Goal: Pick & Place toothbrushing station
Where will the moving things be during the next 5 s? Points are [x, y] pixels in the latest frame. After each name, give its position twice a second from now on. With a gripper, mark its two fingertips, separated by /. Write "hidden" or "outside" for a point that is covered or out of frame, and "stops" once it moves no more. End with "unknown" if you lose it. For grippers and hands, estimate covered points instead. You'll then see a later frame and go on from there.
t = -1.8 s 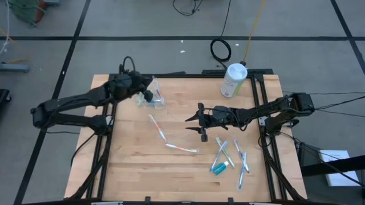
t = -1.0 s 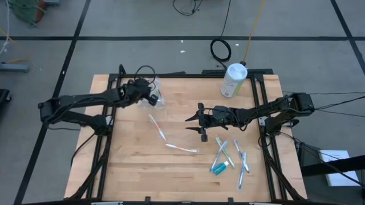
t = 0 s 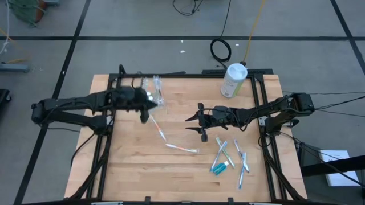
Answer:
orange and white toothbrush: [158, 128] [158, 128] [158, 128] [154, 128] [151, 127] [149, 126] hidden [138, 85] stops
robot's left gripper: [157, 103]/[158, 104] [152, 119]/[152, 119] [150, 117]/[153, 119] [148, 114]/[153, 118] [153, 118]/[154, 118] [158, 112]/[158, 112] [138, 79]/[139, 79] [140, 79]/[140, 79] [134, 80]/[134, 80] [135, 81]/[135, 81] [136, 83]/[136, 83]

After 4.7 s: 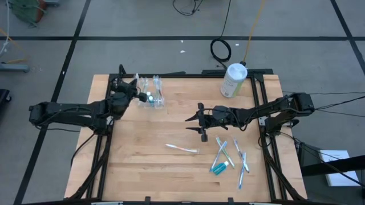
robot's left gripper: [136, 79]/[136, 79] [135, 81]/[136, 81] [135, 81]/[136, 82] [133, 80]/[134, 80] [138, 86]/[138, 87] [136, 90]/[137, 91] [133, 92]/[137, 95] [133, 83]/[139, 86] [143, 90]/[147, 95] [145, 88]/[149, 93] [145, 88]/[149, 92]
robot's right gripper: [186, 127]/[185, 121] [186, 127]/[185, 121] [186, 127]/[185, 121] [186, 127]/[185, 121] [186, 127]/[185, 121] [186, 128]/[185, 121] [186, 128]/[185, 121] [186, 128]/[185, 122] [195, 147]/[194, 141] [228, 171]/[225, 166] [225, 167]/[222, 161]

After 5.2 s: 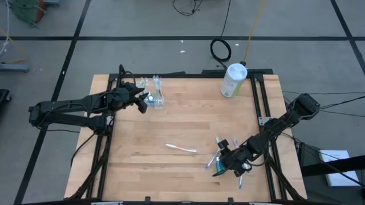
small teal mouthwash bottle: [220, 166] [220, 166] [219, 166] [215, 163] [213, 165] [208, 163] [206, 162] [206, 163] [200, 159] [190, 142] [185, 131]
robot's left gripper: [145, 88]/[149, 92] [145, 88]/[149, 92] [145, 88]/[149, 92] [145, 89]/[149, 92] [145, 89]/[149, 92] [145, 89]/[149, 92] [145, 89]/[149, 92] [145, 89]/[149, 92] [148, 88]/[151, 92] [167, 107]/[168, 112] [184, 116]/[184, 121]
robot's right gripper: [222, 165]/[219, 159] [219, 159]/[216, 155] [220, 161]/[218, 159] [218, 157]/[216, 156] [216, 161]/[214, 159] [214, 159]/[212, 157] [213, 160]/[210, 156] [213, 160]/[210, 157] [204, 155]/[202, 152] [189, 128]/[188, 126] [191, 126]/[189, 124]

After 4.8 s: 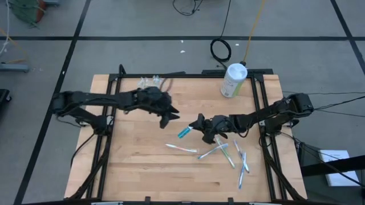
small teal mouthwash bottle: [185, 132] [185, 130] [184, 129] [184, 128] [184, 127] [176, 119] [167, 111] [158, 103] [149, 96] stops
robot's left gripper: [178, 112]/[179, 117] [188, 122]/[189, 127] [188, 124]/[189, 129] [189, 122]/[190, 127] [189, 122]/[189, 125] [183, 120]/[183, 123] [163, 91]/[164, 95] [153, 90]/[156, 92] [148, 90]/[151, 92] stops
robot's right gripper: [191, 127]/[189, 125] [191, 126]/[190, 125] [190, 126]/[189, 124] [190, 124]/[189, 121] [190, 124]/[189, 121] [190, 124]/[189, 121] [190, 122]/[188, 118] stops

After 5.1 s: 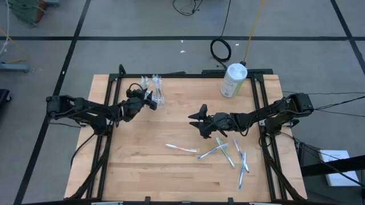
blue and white toothbrush: [213, 151] [213, 151] [213, 151] [213, 151] [213, 151] [199, 135] [186, 118] [172, 102] [169, 100] [165, 98] [163, 98]
robot's left gripper: [148, 89]/[153, 91] [148, 88]/[153, 91] [145, 89]/[150, 93] [145, 89]/[150, 94] [145, 88]/[149, 92] [145, 88]/[149, 92] [145, 88]/[149, 92] [142, 86]/[147, 90] [139, 84]/[145, 88] stops
robot's right gripper: [189, 122]/[188, 117] [188, 127]/[187, 121] [189, 133]/[188, 127] [206, 151]/[205, 145] [218, 149]/[217, 143] [217, 147]/[216, 145] [196, 139]/[195, 139] [175, 98]/[174, 98] [175, 85]/[174, 85] [167, 92]/[166, 92] [167, 84]/[166, 80]

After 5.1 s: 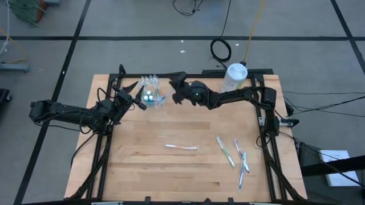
robot's left gripper: [138, 82]/[144, 85] [138, 82]/[144, 86] [146, 88]/[151, 93] [170, 98]/[170, 98] [170, 87]/[171, 87] [161, 83]/[161, 83] [179, 113]/[179, 115] [189, 128]/[189, 130] [189, 138]/[189, 143] [191, 147]/[190, 152] [190, 140]/[190, 140]
robot's right gripper: [169, 81]/[169, 77] [189, 80]/[191, 77] [190, 92]/[190, 92] [206, 85]/[206, 85] [215, 84]/[215, 84] [215, 85]/[215, 84] [213, 86]/[213, 86] [212, 88]/[212, 88] [209, 98]/[209, 98] [208, 105]/[208, 105] [208, 104]/[208, 104]

